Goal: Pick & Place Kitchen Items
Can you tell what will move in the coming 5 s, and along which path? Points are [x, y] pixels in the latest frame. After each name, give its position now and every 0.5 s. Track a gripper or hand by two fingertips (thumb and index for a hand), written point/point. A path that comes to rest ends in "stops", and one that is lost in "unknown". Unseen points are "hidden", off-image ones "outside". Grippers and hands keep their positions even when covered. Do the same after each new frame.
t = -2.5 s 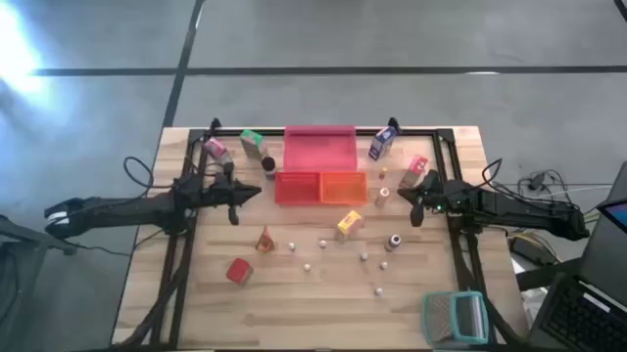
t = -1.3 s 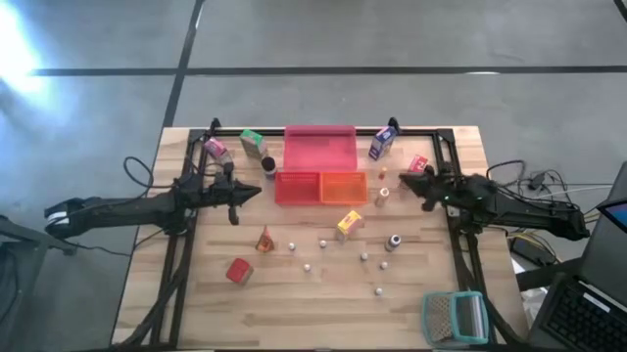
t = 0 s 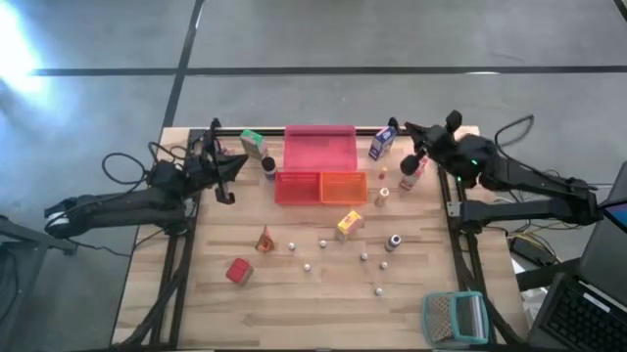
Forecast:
robot's left gripper: [246, 155]/[246, 155] [245, 153]/[245, 153] [252, 152]/[252, 152] [254, 150]/[254, 151] [255, 152]/[256, 153] [256, 154]/[257, 155] stops
robot's right gripper: [405, 123]/[405, 123] [424, 136]/[424, 136] [407, 141]/[407, 141] [420, 141]/[421, 140] [419, 150]/[434, 150] [413, 158]/[434, 161] [408, 164]/[425, 169] [405, 163]/[421, 169] [405, 167]/[422, 174] [406, 170]/[418, 174] [407, 167]/[415, 170]

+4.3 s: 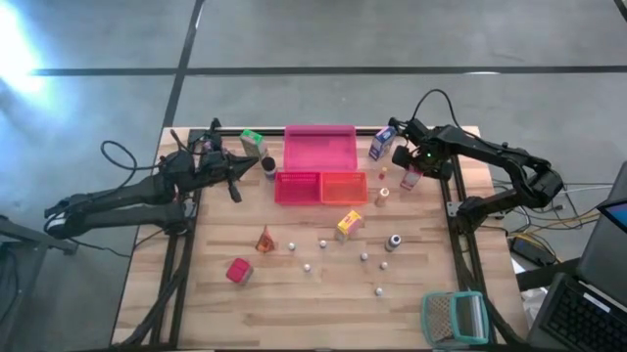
pink carton: [413, 173] [415, 166] [417, 159] [418, 119] [388, 105] [373, 108] [358, 112] [343, 115] [342, 122] [341, 128] [341, 132]
hand on the right: outside outside outside outside outside outside outside [398, 336]/[404, 315] [388, 333]/[391, 312] [378, 330]/[379, 310] [374, 331]/[374, 311]
robot's right gripper: [406, 170]/[420, 175] [408, 170]/[416, 173] [411, 155]/[421, 158] [407, 113]/[416, 114] [381, 104]/[388, 101] [361, 106]/[368, 102] [348, 110]/[352, 102] [340, 123]/[342, 115] [338, 129]/[339, 122] [338, 134]/[339, 127] [340, 141]/[340, 133]

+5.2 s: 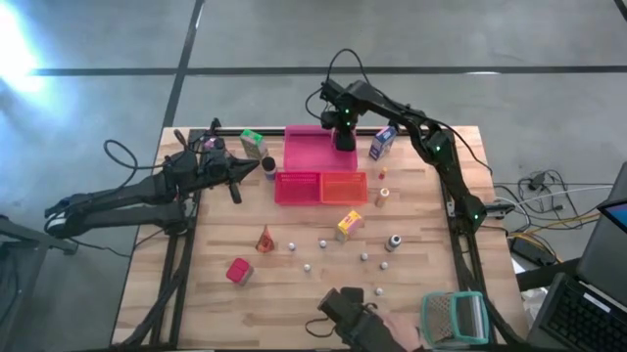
hand on the right: [372, 331]/[371, 311] [369, 330]/[364, 304] [368, 330]/[362, 305] [390, 338]/[390, 316] [411, 346]/[417, 327] [426, 349]/[436, 327] [432, 349]/[442, 324] [424, 346]/[430, 318] [421, 347]/[427, 322] [419, 347]/[426, 322] [416, 346]/[422, 320]
robot's right gripper: [339, 142]/[338, 134] [337, 141]/[337, 131] [337, 142]/[337, 129] [343, 134]/[344, 118] [374, 123]/[375, 105] [398, 125]/[396, 111] [389, 114]/[387, 102] [385, 129]/[381, 115] [384, 138]/[380, 126] [388, 142]/[382, 127] [389, 145]/[383, 131]

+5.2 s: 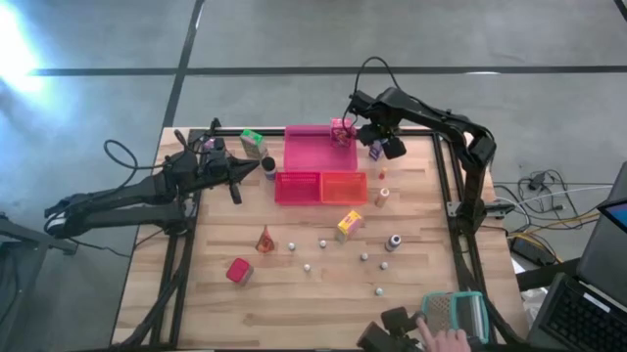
blue carton: [382, 143] [381, 142] [381, 142] [380, 142] [379, 140] [368, 134] [358, 127] [349, 127] [343, 135] [342, 139] [344, 140]
hand on the right: [414, 345]/[419, 320] [413, 343]/[417, 316] [412, 342]/[416, 316] [412, 340]/[416, 315] [411, 334]/[416, 313] outside outside outside [373, 350]/[381, 342] [370, 346]/[379, 330] [369, 344]/[378, 324]
robot's right gripper: [388, 145]/[382, 131] [386, 144]/[379, 130] [385, 140]/[379, 127] [385, 148]/[380, 136] [386, 148]/[382, 139] [388, 146]/[386, 141] [375, 132]/[373, 125] [358, 135]/[357, 127] [349, 143]/[348, 137] stops

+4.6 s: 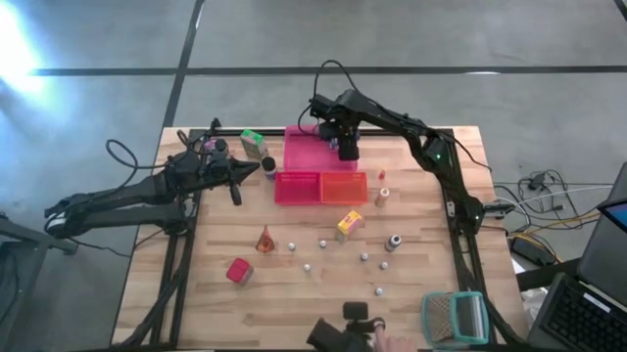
robot's left gripper: [259, 164]/[259, 164] [259, 165]/[259, 165] [259, 164]/[259, 165] [259, 164]/[259, 165] [259, 165]/[259, 165] [259, 165]/[259, 165] [259, 167]/[259, 167] [259, 167]/[259, 167] [254, 166]/[256, 169] [233, 151]/[239, 159] [216, 143]/[224, 150]
robot's right gripper: [348, 142]/[348, 135] [349, 145]/[348, 138] [349, 146]/[348, 135] [347, 148]/[347, 135] [344, 139]/[345, 126] [344, 127]/[346, 113] [335, 152]/[334, 141] [337, 174]/[336, 166] [342, 182]/[342, 176] [329, 176]/[329, 172] [329, 174]/[328, 168]

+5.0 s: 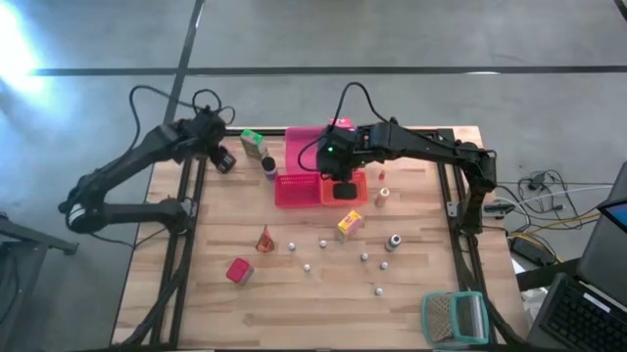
hand on the left: outside [197, 350]/[188, 344] [198, 350]/[190, 342] [190, 350]/[180, 340] [194, 349]/[183, 339] [200, 348]/[190, 338] [201, 345]/[192, 332] [196, 341]/[189, 327] [205, 343]/[197, 331] stops
robot's left gripper: [216, 143]/[224, 150] [244, 133]/[245, 143] [248, 130]/[248, 140] [238, 124]/[238, 135] [249, 123]/[249, 135] [239, 106]/[244, 122] [255, 116]/[256, 126] [252, 125]/[253, 134] [253, 122]/[253, 132] [258, 124]/[258, 135] [256, 123]/[256, 138]

